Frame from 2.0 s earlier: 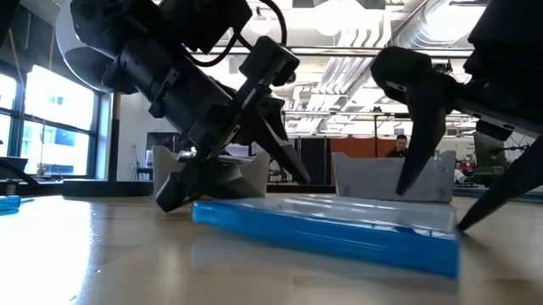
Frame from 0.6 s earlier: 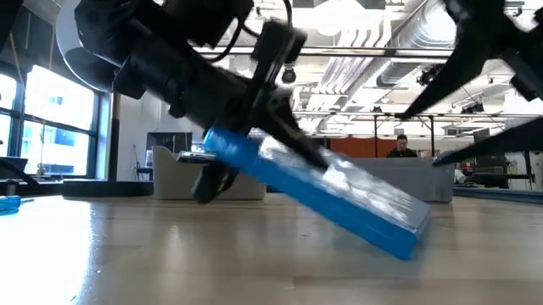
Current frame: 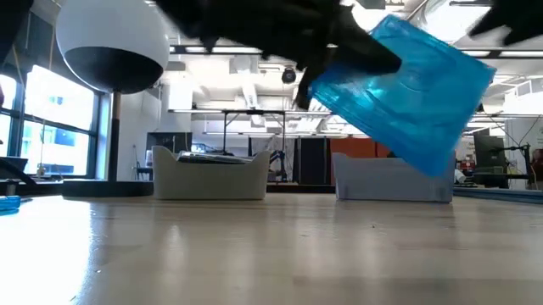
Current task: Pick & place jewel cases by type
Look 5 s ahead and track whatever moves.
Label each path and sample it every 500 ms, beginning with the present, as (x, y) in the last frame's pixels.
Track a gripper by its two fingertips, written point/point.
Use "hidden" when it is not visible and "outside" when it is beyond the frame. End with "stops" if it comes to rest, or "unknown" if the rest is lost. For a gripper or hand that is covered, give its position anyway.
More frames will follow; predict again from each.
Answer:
translucent blue disc case: (406, 93) (383, 95) (363, 140) (372, 162) (366, 171) stops
translucent blue disc case: hidden hidden hidden hidden hidden hidden (512, 238) (458, 230) (458, 230) (468, 233) (479, 236)
clear plastic bin: (394, 178) (394, 178) (373, 178) (367, 178) stops
robot's left gripper: (396, 47)/(396, 45) (386, 72)/(386, 72) (365, 119)/(366, 120) (356, 118)/(361, 124) (393, 50)/(407, 54) (440, 34)/outside (410, 64)/(457, 31) (352, 141)/(389, 126) (383, 192)/(422, 168) (404, 196)/(449, 165) (404, 197)/(453, 164)
robot's right gripper: (501, 39)/(472, 30) outside outside outside outside outside outside outside/(539, 175) outside outside/(530, 188) outside/(522, 186)

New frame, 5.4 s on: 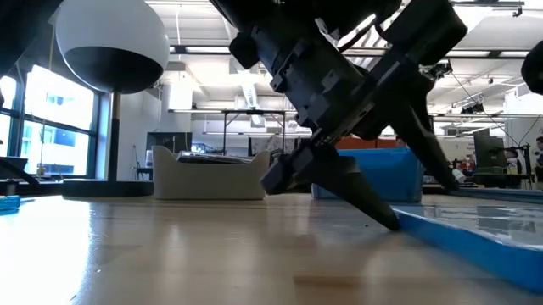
translucent blue disc case: (366, 174) (366, 174) (366, 174) (366, 174) (366, 174) (366, 174) (359, 174) (350, 175) stops
translucent blue disc case: (487, 239) (476, 215) (465, 191) (454, 168) (454, 114) (394, 83) (367, 110) (351, 151) (350, 169) stops
clear plastic bin: (367, 178) (367, 178) (367, 178) (367, 178) (367, 178) (367, 178) (360, 178) (351, 178) stops
robot's left gripper: (406, 198)/(465, 152) (413, 229)/(471, 185) (474, 196)/(527, 149) (496, 178)/(524, 153) (525, 60)/(525, 59) (400, 54)/(400, 54) (364, 117)/(365, 118) (357, 97)/(363, 107) (352, 66)/(354, 80) outside outside/(4, 77)
robot's right gripper: outside/(537, 192) outside outside/(507, 184) outside outside outside outside outside outside (516, 165)/(481, 135) (456, 182)/(421, 160)

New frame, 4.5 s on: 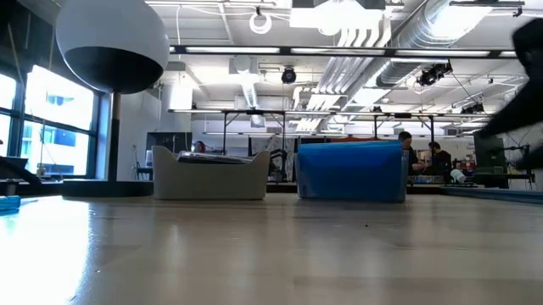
translucent blue disc case: (8, 203) (8, 203) (27, 208) (120, 230) (216, 230) (216, 230) (220, 231) (236, 234) (259, 235) (280, 229) (291, 215)
robot's left gripper: outside outside/(4, 77) outside (148, 177)/(173, 170) (237, 94)/(260, 80) (43, 64)/(69, 63) (115, 196)/(145, 184) (159, 199)/(189, 185) (204, 204)/(233, 191) (234, 161)/(261, 147) (221, 156)/(250, 142)
robot's right gripper: (516, 165)/(481, 135) (456, 182)/(421, 160) (427, 198)/(401, 175) (429, 200)/(400, 176) (440, 182)/(393, 144) (408, 168)/(363, 141) (341, 234)/(302, 199) (330, 233)/(294, 196) (358, 249)/(317, 208) (365, 248)/(326, 207) (368, 250)/(330, 208)

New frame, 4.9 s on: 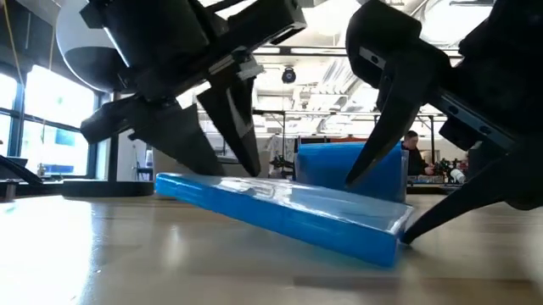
translucent blue disc case: (288, 214) (299, 216) (310, 218) (321, 220) (336, 219) (352, 218) (363, 218) (366, 218) (378, 218) (403, 219) (420, 216)
robot's left gripper: (232, 149)/(260, 134) (184, 186)/(216, 174) (238, 195)/(270, 175) (245, 190)/(273, 173) (250, 179)/(275, 166) (327, 153)/(347, 136) (290, 188)/(312, 171) (281, 192)/(303, 178) (283, 191)/(306, 177) (296, 202)/(319, 187) (317, 173)/(340, 158)
robot's right gripper: (363, 246)/(325, 205) (380, 237)/(349, 199) (380, 238)/(355, 206) (402, 243)/(372, 216) (443, 242)/(405, 215) (437, 230)/(400, 203) (425, 208)/(396, 179) (467, 203)/(435, 180) (510, 225)/(463, 205) (460, 221)/(435, 210) (458, 221)/(433, 208)

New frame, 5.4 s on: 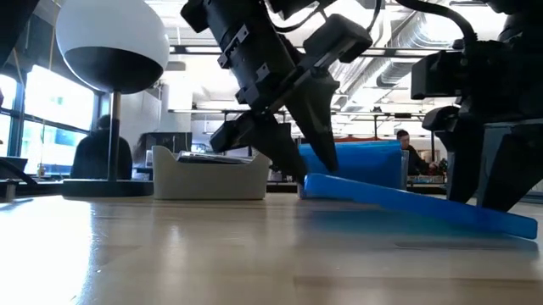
translucent blue disc case: (419, 206) (308, 191) (163, 200) (132, 202) (193, 205) (268, 208) (268, 208) (268, 208) (272, 207) (289, 207) (295, 202)
robot's left gripper: (320, 156)/(341, 142) (385, 64)/(405, 41) (325, 105)/(344, 91) (196, 143)/(214, 144) (264, 187)/(285, 181) (279, 126)/(291, 122) (128, 58)/(137, 58) (114, 163)/(128, 158) (195, 192)/(227, 174) (216, 201)/(247, 182) (233, 189)/(261, 173)
robot's right gripper: (462, 221)/(436, 208) (438, 213)/(420, 198) (439, 222)/(420, 207) (413, 197)/(394, 185) (368, 178)/(356, 163) (375, 192)/(356, 174) (360, 182)/(339, 163) (364, 184)/(341, 165) (378, 214)/(352, 192) (362, 222)/(341, 197) (373, 227)/(347, 201)

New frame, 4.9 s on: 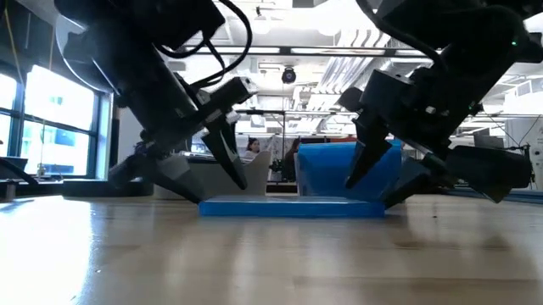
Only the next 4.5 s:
translucent blue disc case: (291, 207) (310, 182) (328, 158) (341, 138) (345, 125) (349, 112) (349, 118) (350, 157) (350, 164) (350, 164)
robot's left gripper: (225, 196)/(254, 179) (267, 168)/(293, 147) (276, 166)/(303, 139) (289, 132)/(311, 112) (283, 33)/(299, 13) (279, 21)/(293, 2) (280, 26)/(294, 7) (278, 29)/(292, 11) (219, 30)/(227, 13) (167, 58)/(173, 48)
robot's right gripper: (373, 228)/(347, 202) (362, 222)/(339, 196) (353, 160)/(346, 141) (372, 150)/(368, 137) (389, 125)/(387, 113) (369, 88)/(368, 85) (355, 123)/(355, 121) (344, 133)/(344, 127) (377, 47)/(376, 42) outside/(434, 14)

